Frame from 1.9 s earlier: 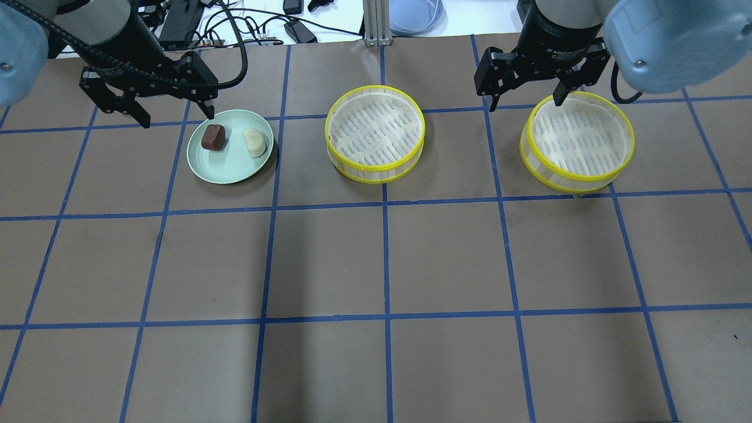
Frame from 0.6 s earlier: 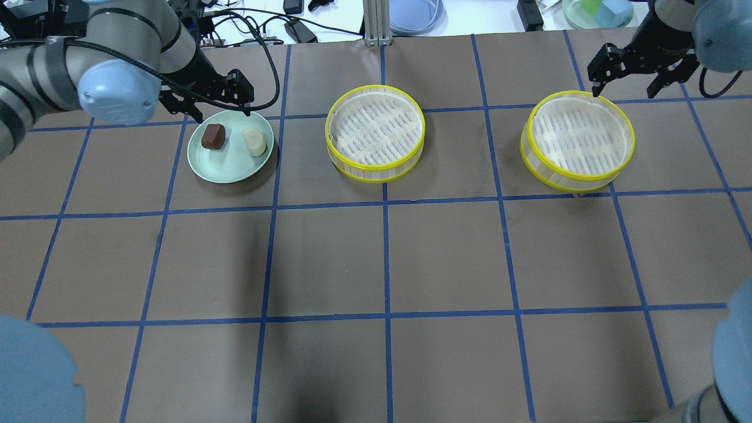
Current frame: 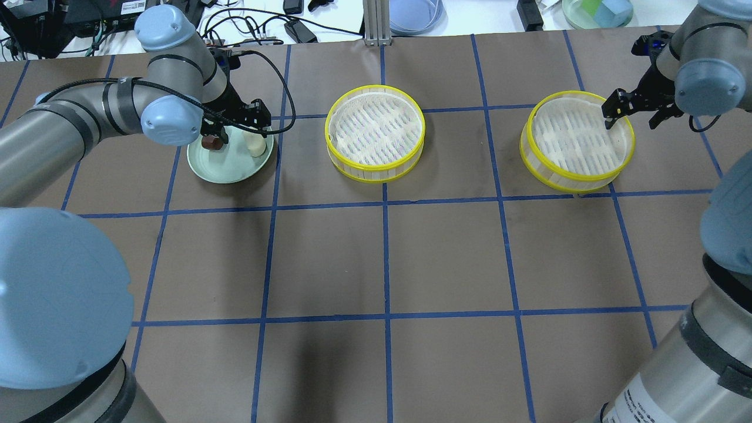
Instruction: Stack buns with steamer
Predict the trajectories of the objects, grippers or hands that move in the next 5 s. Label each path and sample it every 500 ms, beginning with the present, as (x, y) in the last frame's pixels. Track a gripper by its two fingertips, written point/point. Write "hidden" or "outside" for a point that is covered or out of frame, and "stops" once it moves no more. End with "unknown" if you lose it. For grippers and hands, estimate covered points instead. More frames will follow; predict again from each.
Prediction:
white bun: (254, 142) (253, 142) (250, 132) (263, 111) (319, 118) (344, 130) (343, 140) (343, 140) (343, 140) hidden hidden
yellow-rimmed steamer basket: (577, 142) (577, 142) (580, 139) (585, 128) (577, 118) (557, 110) (528, 107) (497, 106) (401, 111) (376, 118) (384, 109)
robot's left gripper: (228, 141)/(264, 135) (241, 150)/(257, 147) (242, 136)/(245, 136) (262, 102)/(264, 102) (338, 104)/(340, 103) (359, 131)/(364, 129) (332, 124)/(365, 110) (245, 104)/(286, 93) (194, 121)/(234, 121) (198, 132)/(233, 135) (206, 143)/(228, 146)
robot's right gripper: (610, 124)/(651, 125) (609, 134)/(641, 134) (627, 140)/(631, 140) (639, 126)/(643, 126) (634, 114)/(639, 114) (611, 110)/(615, 110) (582, 108)/(587, 108) (533, 111)/(538, 112) (461, 122)/(465, 124) (429, 134)/(433, 135) (440, 121)/(445, 122)

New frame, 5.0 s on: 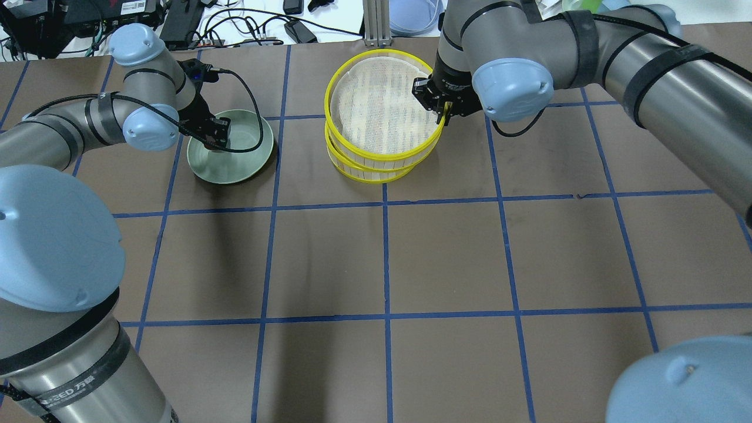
brown bun: (213, 136) (207, 124) (205, 110) (210, 99) (211, 102) (210, 103) (211, 107) (211, 108) (211, 108) (214, 107) (233, 101)
yellow-rimmed steamer basket: (384, 109) (379, 103) (377, 105) (377, 111) (376, 112) (375, 112) (370, 114) stops
robot's left gripper: (206, 143)/(228, 146) (206, 132)/(213, 132) (206, 113)/(211, 112) (211, 102)/(216, 100) (211, 106)/(216, 104) (211, 108)/(216, 106) (211, 110)/(216, 108) (211, 111)/(216, 109) (211, 111)/(216, 109) (212, 111)/(217, 109) (234, 104)/(239, 102)
robot's right gripper: (440, 121)/(445, 122) (436, 117)/(440, 118) (428, 115)/(432, 116) (428, 124)/(432, 125) (427, 126)/(430, 127) (424, 127)/(428, 128) (420, 128)/(423, 129) (417, 129)/(421, 130) (407, 122)/(429, 130) (401, 101)/(436, 114) (418, 71)/(465, 86)

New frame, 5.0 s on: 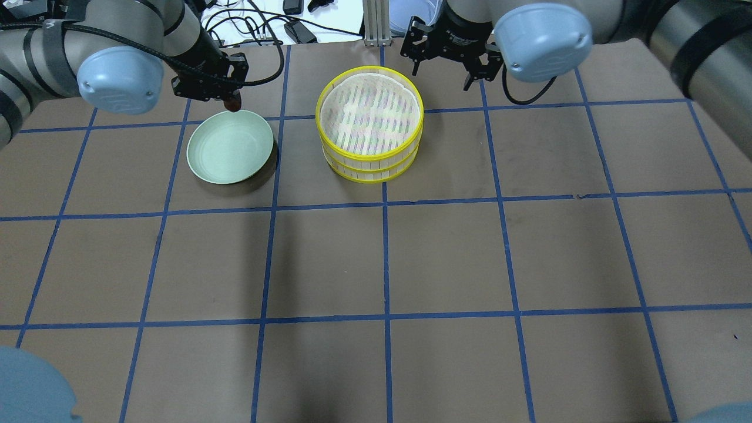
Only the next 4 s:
brown bun: (233, 101) (310, 93) (350, 105) (365, 117) (370, 121) stops
robot's left gripper: (234, 104)/(239, 102) (323, 94)/(327, 91) (348, 107)/(354, 104) (333, 111)/(367, 94) (284, 95)/(327, 78) (195, 102)/(247, 94) (147, 133)/(208, 131) (147, 143)/(209, 141) (148, 145)/(209, 144)
robot's right gripper: (418, 71)/(465, 86) (459, 70)/(516, 77) (481, 93)/(539, 90) (503, 99)/(562, 93) (503, 100)/(562, 94) (502, 98)/(561, 92) (505, 92)/(564, 86) stops

